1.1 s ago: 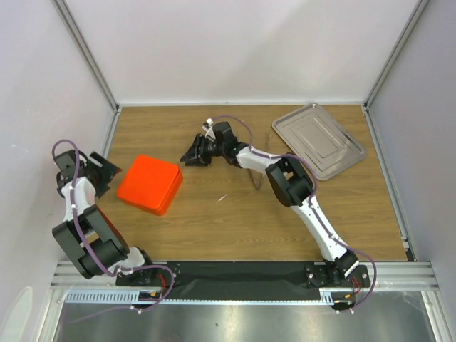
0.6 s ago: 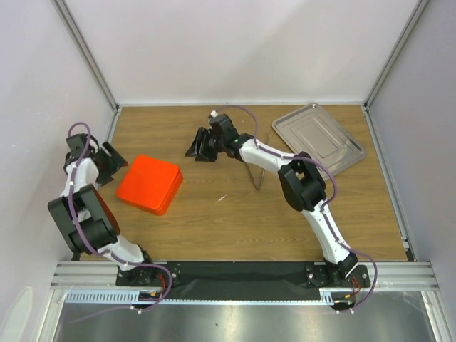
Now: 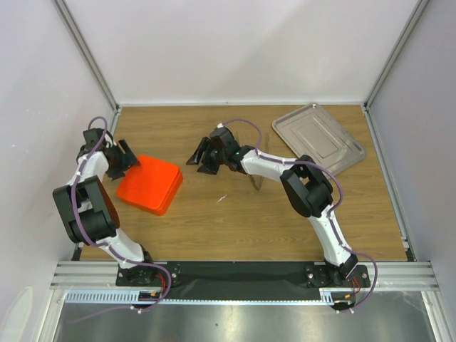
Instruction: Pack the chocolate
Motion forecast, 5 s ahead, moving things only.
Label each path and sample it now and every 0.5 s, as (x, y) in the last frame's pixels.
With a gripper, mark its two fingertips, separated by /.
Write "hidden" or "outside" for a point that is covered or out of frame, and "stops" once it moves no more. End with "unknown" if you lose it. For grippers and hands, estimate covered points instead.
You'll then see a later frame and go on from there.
robot's left gripper: (126, 174)/(140, 164) (130, 171)/(144, 162) (131, 171)/(145, 162) (132, 171)/(146, 162) (132, 171)/(146, 162) (134, 152)/(135, 151) (144, 162)/(144, 162) (146, 159)/(146, 159) (135, 155)/(136, 155) (132, 138)/(136, 135) (169, 137)/(182, 136)
robot's right gripper: (187, 164)/(198, 171) (175, 166)/(185, 171) (178, 174)/(188, 179) (180, 174)/(187, 177) (181, 174)/(189, 177) (181, 173)/(188, 176) (181, 174)/(187, 176) (179, 174)/(185, 176) (175, 174)/(181, 177) (167, 180)/(176, 182) (200, 144)/(221, 145)

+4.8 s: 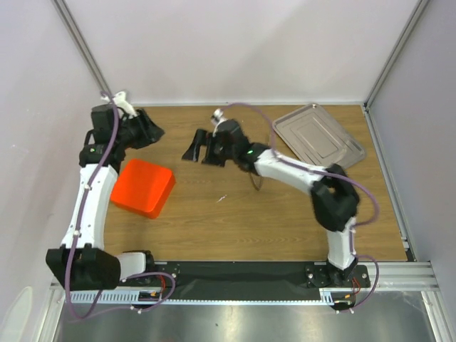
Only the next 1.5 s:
robot's left gripper: (153, 135)/(164, 132) (178, 156)/(198, 161) (179, 160)/(199, 168) (178, 160)/(197, 168)
robot's right gripper: (183, 159)/(202, 162) (242, 155)/(267, 155) (271, 159)/(297, 162) (273, 159)/(299, 162)

